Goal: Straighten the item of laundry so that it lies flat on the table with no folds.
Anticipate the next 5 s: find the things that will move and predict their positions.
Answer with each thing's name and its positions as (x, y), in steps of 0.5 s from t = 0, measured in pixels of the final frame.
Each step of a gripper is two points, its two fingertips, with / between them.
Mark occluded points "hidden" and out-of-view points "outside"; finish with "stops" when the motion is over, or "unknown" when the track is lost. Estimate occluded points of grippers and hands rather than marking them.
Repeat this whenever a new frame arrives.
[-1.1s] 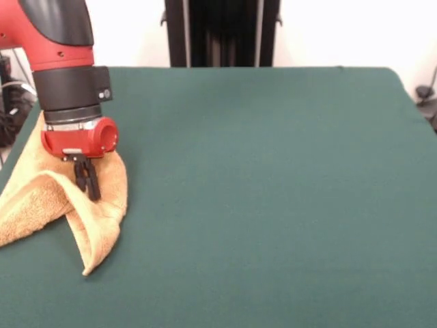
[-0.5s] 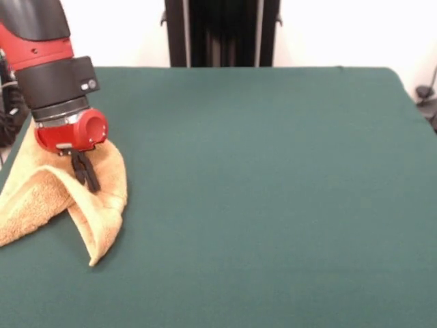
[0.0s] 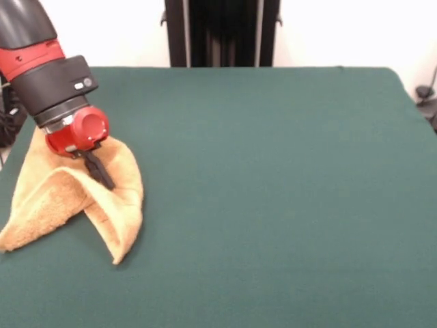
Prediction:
orange towel: (79, 187) (127, 183) (205, 147) (242, 133) (249, 161) (254, 172) (255, 173) (243, 178) (167, 178) (90, 148) (78, 144)
gripper: (111, 187)/(111, 187) (161, 173)/(161, 173) (232, 113)/(232, 113) (268, 71)/(268, 71) (267, 190)/(267, 190) (267, 206)/(267, 206) (267, 211)/(267, 211) (251, 213)/(251, 213) (152, 176)/(152, 176) (43, 99)/(43, 99) (25, 114)/(25, 114)

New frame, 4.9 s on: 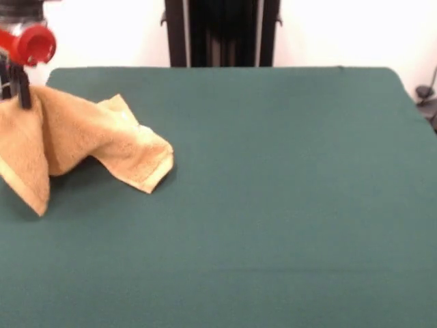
orange towel: (74, 141) (94, 157) (108, 161) (146, 162) (165, 145) (141, 136) (102, 172) (114, 174) (121, 162) (141, 135) (147, 133)
gripper: (25, 109)/(25, 109) (67, 164)/(67, 164) (106, 166)/(106, 166) (174, 145)/(174, 145) (193, 106)/(193, 106) (92, 87)/(92, 87) (30, 171)/(30, 171) (64, 183)/(64, 183) (80, 136)/(80, 136) (132, 82)/(132, 82) (137, 88)/(137, 88)

